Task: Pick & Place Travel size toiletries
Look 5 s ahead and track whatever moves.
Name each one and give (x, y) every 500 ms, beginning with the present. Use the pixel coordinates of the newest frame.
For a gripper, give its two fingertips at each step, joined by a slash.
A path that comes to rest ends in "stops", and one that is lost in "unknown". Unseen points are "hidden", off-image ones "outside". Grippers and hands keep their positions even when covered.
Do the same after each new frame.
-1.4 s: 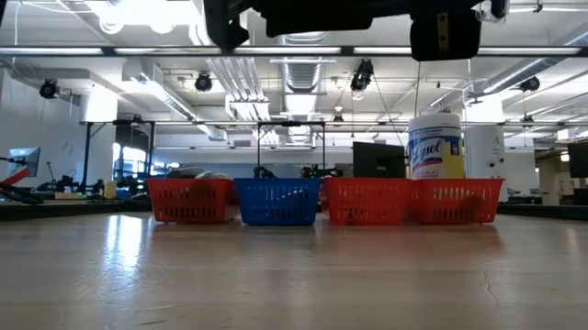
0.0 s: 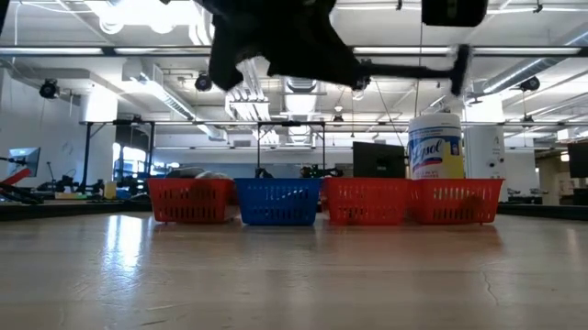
black disposable razor: (413, 71) (376, 109) (345, 140) hidden hidden hidden hidden hidden hidden hidden hidden
robot's left gripper: (364, 71)/(361, 75) (324, 105)/(328, 101) (342, 146)/(347, 141) (342, 168)/(351, 159) (356, 134)/(372, 112) (261, 11)/outside (116, 5)/outside outside (114, 28)/outside (121, 33)/(98, 1) (120, 32)/(97, 1)
robot's right gripper: outside outside/(469, 27) (438, 4)/(462, 33) (442, 11)/(463, 37) (456, 12)/(478, 42) outside outside outside outside/(406, 17) (449, 36)/(435, 76) (444, 82)/(437, 120)

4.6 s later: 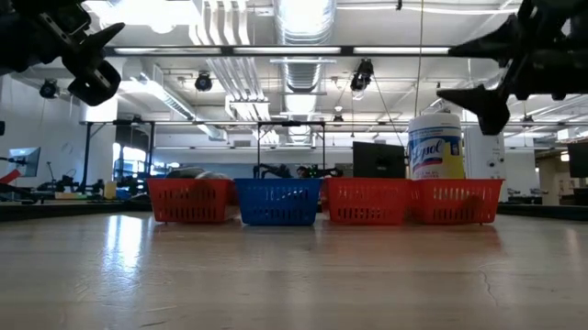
robot's right gripper: (446, 52)/(435, 91) (444, 83)/(437, 122) (445, 86)/(438, 121) (499, 16)/(464, 42) (487, 43)/(461, 62) (481, 49)/(459, 70) (483, 48)/(457, 72) (486, 45)/(455, 74) (488, 44)/(453, 77) (486, 47)/(454, 77) (484, 49)/(456, 76)

